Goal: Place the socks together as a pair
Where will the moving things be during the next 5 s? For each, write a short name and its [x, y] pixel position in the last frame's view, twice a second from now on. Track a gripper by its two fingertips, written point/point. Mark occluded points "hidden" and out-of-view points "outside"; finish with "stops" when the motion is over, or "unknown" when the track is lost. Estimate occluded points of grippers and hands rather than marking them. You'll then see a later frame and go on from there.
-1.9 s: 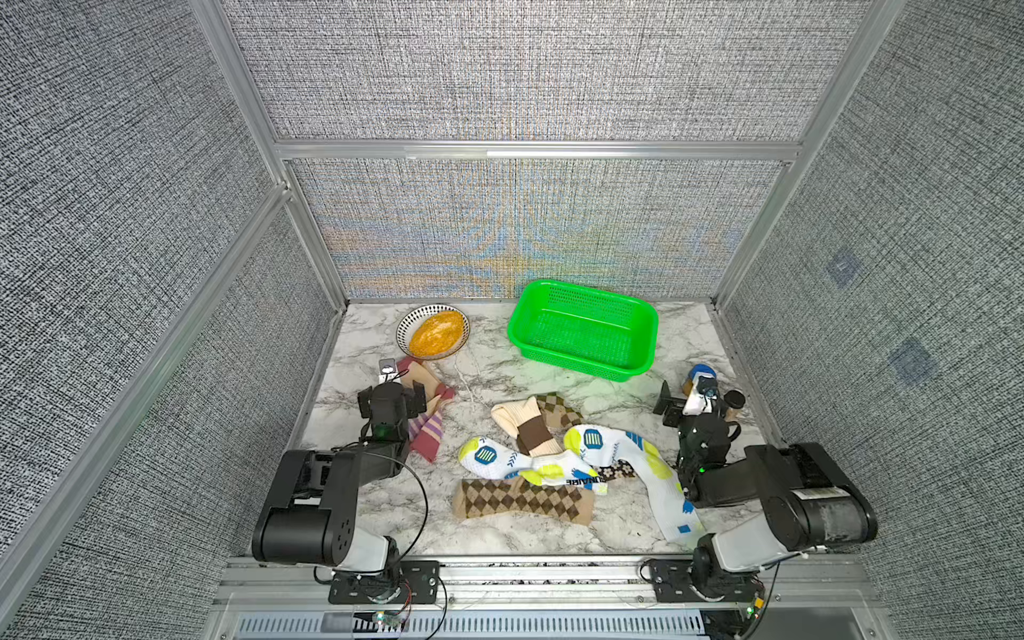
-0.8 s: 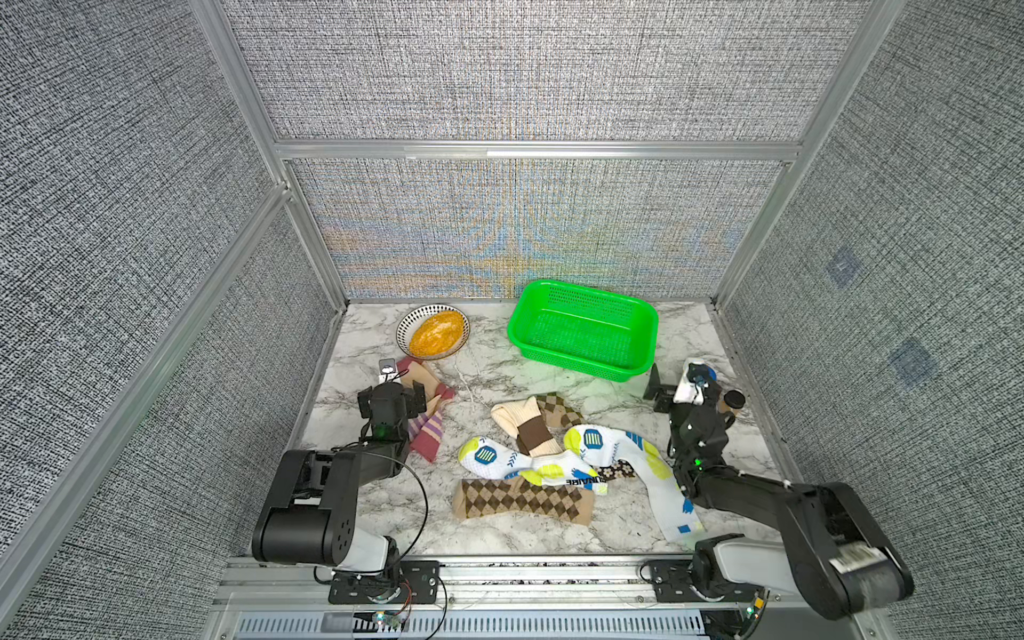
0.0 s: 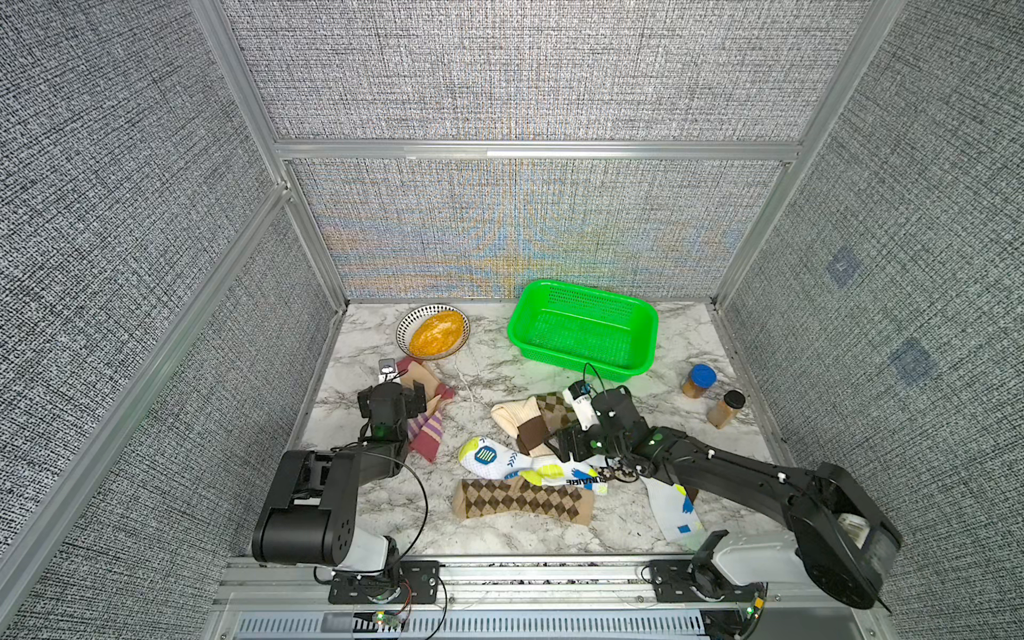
brown argyle sock: [555, 414] [555, 414] hidden hidden [629, 402] [633, 399] [638, 396] [612, 389] [559, 401] [550, 431] [547, 452]
cream and brown block sock: [526, 426] [526, 426] [582, 400] stops
white, yellow and blue sock: [528, 466] [526, 466] [579, 438] stops
white, yellow and blue sock: [643, 469] [643, 469] [690, 467] stops
dark floral sock: [630, 474] [630, 474] [685, 477] stops
robot's left gripper: [373, 388]/[413, 383] [396, 374]/[440, 369] [458, 457]/[499, 462] [478, 483]/[505, 485] [472, 476]/[494, 474] [470, 453]/[505, 451] [453, 454]/[490, 452] [453, 455]/[489, 453] [449, 453]/[485, 451] [446, 463]/[483, 462] [482, 445]/[518, 448]
robot's right gripper: [545, 440]/[571, 429] [548, 458]/[557, 455] [599, 429]/[610, 431] [601, 424]/[624, 428] [621, 406]/[644, 413] [628, 392]/[647, 398] [634, 391]/[635, 391] [627, 348]/[629, 348] [549, 377]/[550, 376] [552, 426]/[571, 421] [566, 457]/[585, 451]

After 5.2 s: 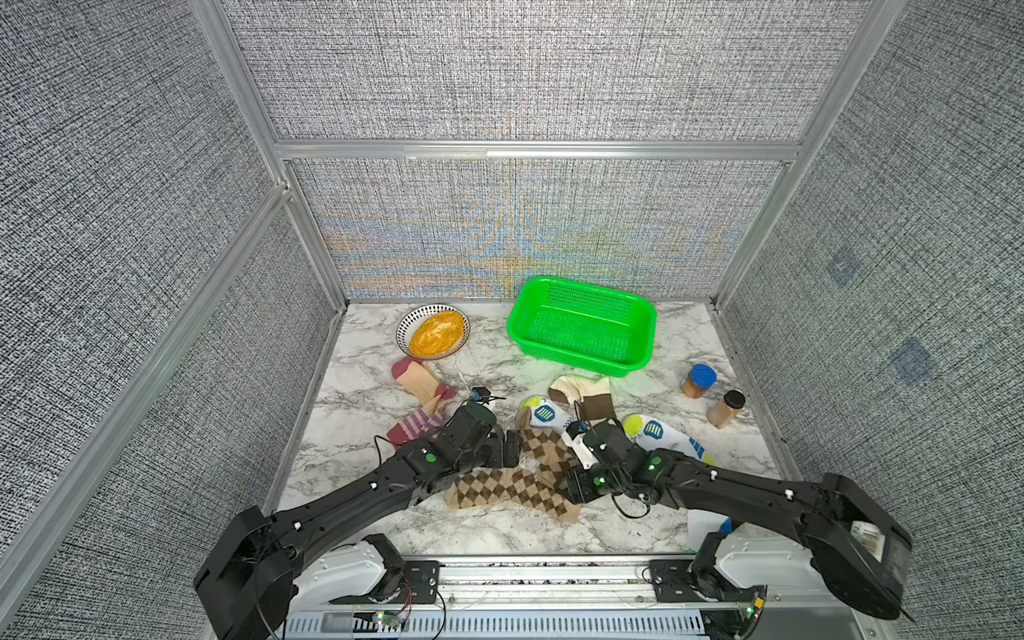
brown argyle sock: [546, 453] [546, 453] [546, 453] [544, 451] [542, 448] [543, 445] [544, 441] [534, 430] [501, 411] [467, 446] [508, 476]
robot's left gripper: [485, 439]/[522, 442] [472, 445]/[508, 447] [468, 448]/[505, 449] [462, 452]/[499, 452] [459, 453]/[495, 452] [456, 455]/[493, 454] [456, 457]/[492, 456] [457, 453]/[493, 452] [433, 425]/[474, 425] [406, 429]/[450, 430] [450, 456]/[487, 459]
robot's right gripper: [556, 487]/[574, 480] [547, 485]/[564, 484] [541, 489]/[557, 492] [540, 490]/[555, 496] [538, 482]/[553, 488] [545, 474]/[558, 480] [557, 477]/[558, 477] [546, 439]/[547, 439] [485, 385]/[486, 385] [490, 406]/[490, 406] [560, 471]/[561, 471]

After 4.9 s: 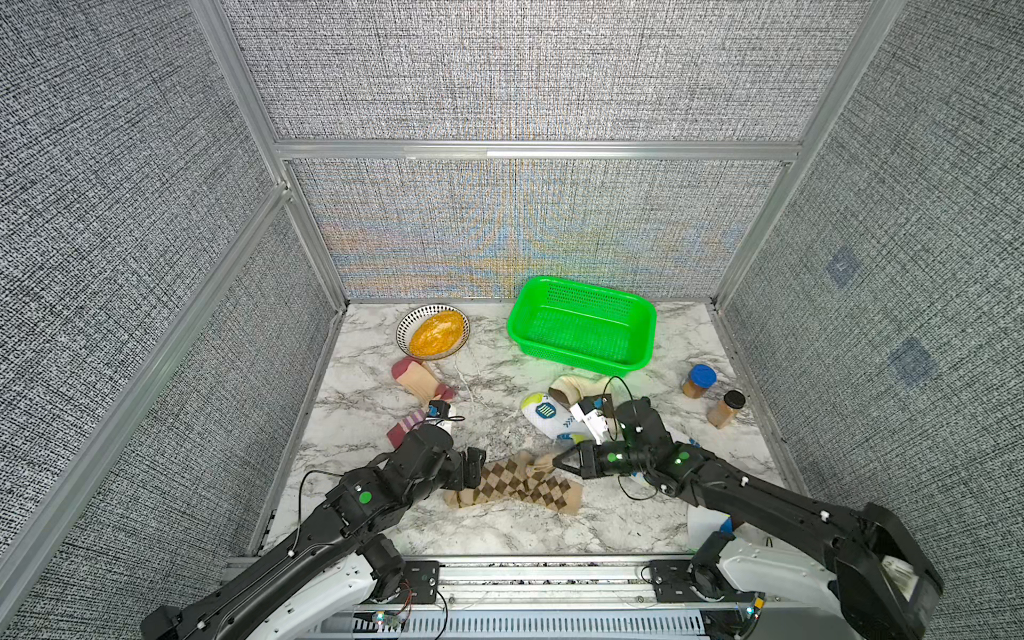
robot's left gripper: [446, 450]/[484, 454] [451, 473]/[482, 473] [454, 473]/[477, 474] [466, 474]/[475, 474] [477, 470]/[478, 470] [465, 452]/[467, 452] [456, 470]/[457, 470] [440, 480]/[464, 479] [437, 466]/[479, 464] [432, 493]/[472, 488] [451, 477]/[473, 474]
robot's right gripper: [553, 462]/[554, 462] [578, 478]/[588, 480] [588, 486]/[607, 490] [589, 493]/[604, 497] [593, 490]/[595, 490] [580, 476]/[581, 476] [575, 483]/[576, 483] [579, 480]/[592, 483] [582, 456]/[601, 459] [567, 496]/[585, 498] [559, 497]/[573, 499]

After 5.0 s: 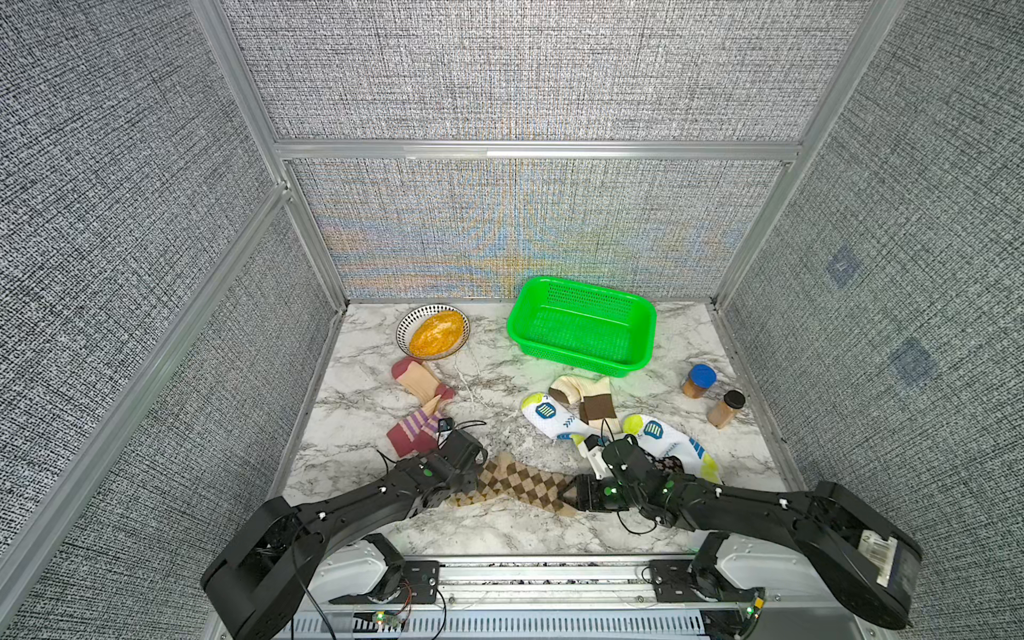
brown argyle sock: [514, 485] [526, 476] [547, 393] [582, 317] [579, 323] [578, 333] stops
brown argyle sock: [514, 483] [526, 475] [547, 391] [582, 315] [579, 321] [578, 333] stops
robot's left gripper: [451, 477]/[473, 474] [477, 476]/[480, 476] [507, 388]/[510, 388] [552, 290]/[554, 290] [541, 301]/[543, 301] [540, 316]/[542, 316] [532, 306]/[553, 307] [516, 302]/[552, 306] [496, 394]/[531, 402] [487, 412]/[521, 418] [475, 419]/[509, 423]
robot's right gripper: [559, 497]/[573, 499] [564, 482]/[566, 482] [578, 385]/[580, 385] [614, 327]/[616, 327] [614, 327]/[616, 327] [616, 338]/[618, 339] [616, 324]/[633, 331] [603, 361]/[625, 364] [602, 427]/[621, 427] [599, 414]/[616, 412] [602, 415]/[603, 415]

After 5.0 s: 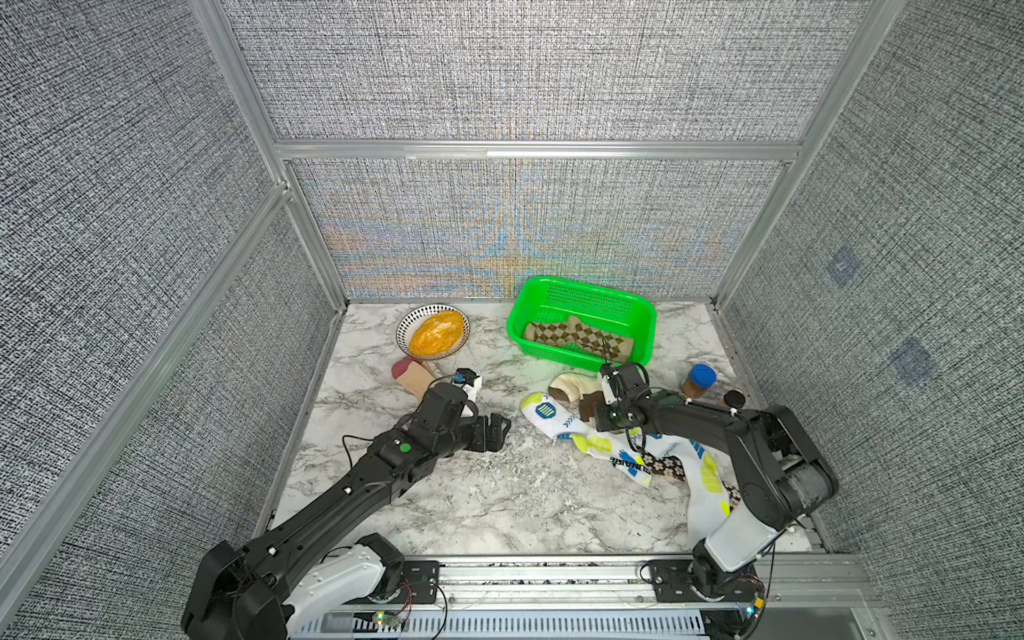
cream and brown block sock: [582, 398] [594, 373] [574, 363] [583, 393] [585, 396] [582, 395] [581, 395] [581, 395] [573, 392] [533, 376] [502, 398]
cream and brown block sock: [582, 402] [594, 376] [574, 366] [583, 393] [583, 396] [581, 395] [581, 395] [581, 395] [581, 397] [580, 407] [579, 411]
robot's left gripper: [475, 419]/[509, 423] [463, 426]/[498, 428] [457, 429]/[492, 429] [457, 433]/[492, 434] [462, 435]/[497, 436] [463, 437]/[497, 438] [461, 437]/[496, 438] [461, 437]/[496, 438] [458, 436]/[493, 437] [433, 439]/[470, 431] [385, 448]/[424, 429]
robot's right gripper: [602, 415]/[603, 415] [600, 356]/[601, 356] [583, 344]/[584, 343] [596, 412]/[608, 410] [603, 435]/[619, 434] [588, 436]/[604, 431] [590, 428]/[605, 422] [592, 431]/[603, 427] [598, 419]/[599, 419] [551, 358]/[552, 358] [477, 370]/[478, 369]

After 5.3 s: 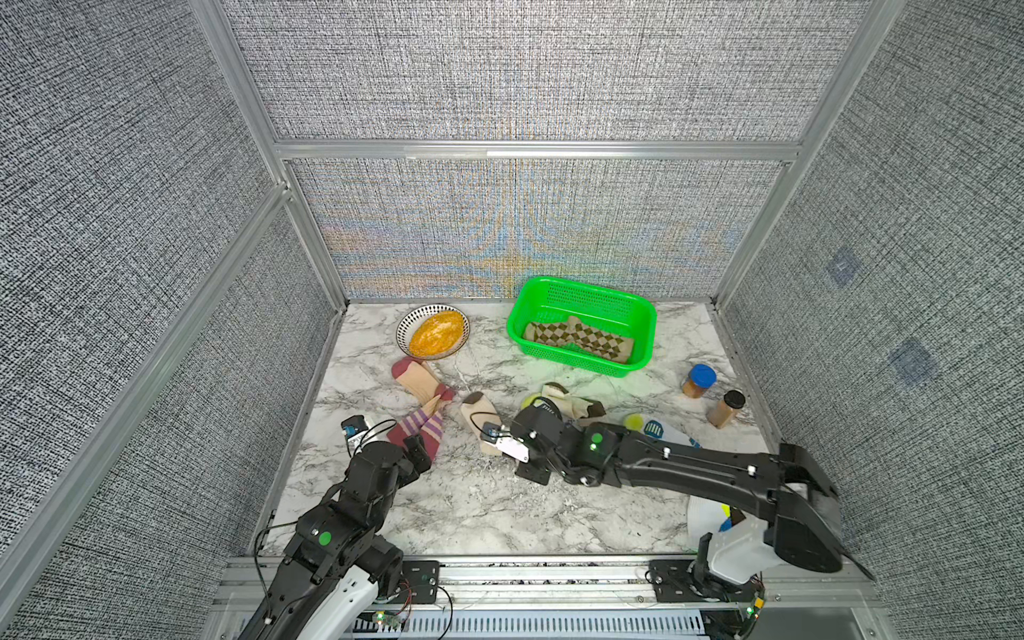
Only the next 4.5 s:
cream and brown block sock: [488, 426] [499, 426] [493, 403] [499, 450] [510, 456] [517, 464] [522, 470] [517, 466] stops
robot's left gripper: [381, 456]/[420, 437] [418, 443]/[453, 429] [404, 445]/[439, 432] [411, 456]/[445, 443] [430, 460]/[463, 448] [443, 446]/[475, 436] [489, 429]/[498, 429] [485, 438]/[490, 438] [473, 453]/[482, 452] [466, 448]/[493, 444]
robot's right gripper: [517, 447]/[517, 446] [536, 398]/[537, 397] [476, 368]/[476, 367] [539, 465]/[539, 464] [553, 474]/[554, 472] [551, 479]/[563, 445] [553, 452]/[557, 450] [547, 489]/[547, 489] [561, 466]/[563, 466] [580, 422]/[599, 419]

